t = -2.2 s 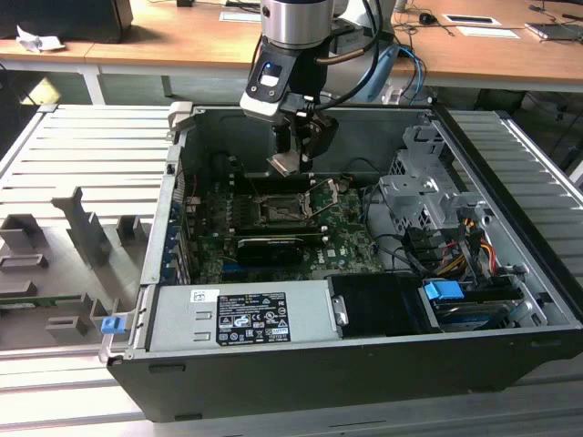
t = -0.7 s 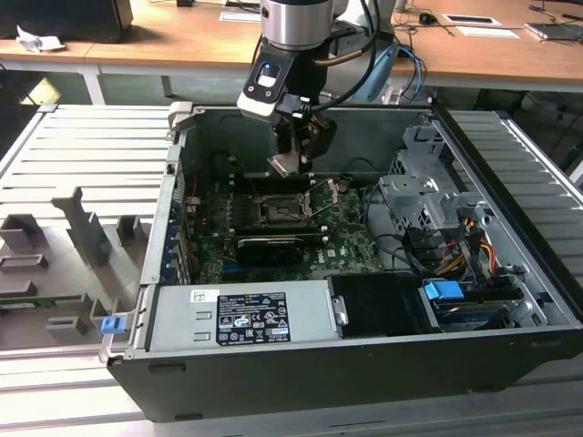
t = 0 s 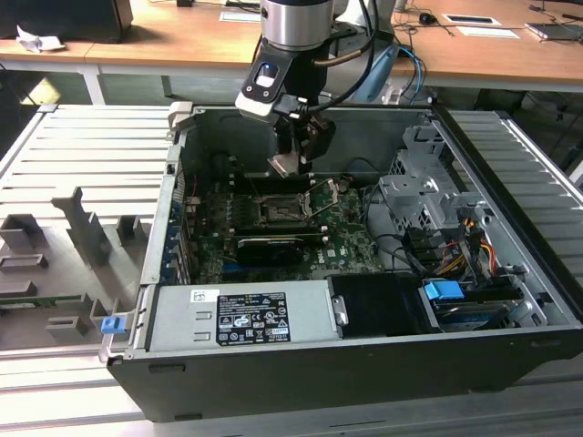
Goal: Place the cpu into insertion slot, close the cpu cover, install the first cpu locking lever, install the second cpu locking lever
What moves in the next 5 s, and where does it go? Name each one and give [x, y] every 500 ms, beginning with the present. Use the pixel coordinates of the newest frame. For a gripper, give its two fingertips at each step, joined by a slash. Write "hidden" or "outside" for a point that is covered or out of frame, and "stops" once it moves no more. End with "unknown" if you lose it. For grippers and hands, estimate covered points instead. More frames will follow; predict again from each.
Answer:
silver cpu chip: [286, 164] [286, 165] [286, 166] [286, 167] [286, 168] [286, 173] [287, 177] [287, 181] [286, 188] [286, 192] [286, 195]
gripper: [302, 176]/[285, 159] [301, 177]/[287, 159] [300, 180]/[289, 161] [299, 181]/[290, 162] [299, 183]/[290, 163] [298, 187]/[290, 168] [298, 192]/[290, 173] [300, 195]/[293, 176] [298, 202]/[293, 182] [297, 207]/[293, 188] [297, 209]/[292, 189]

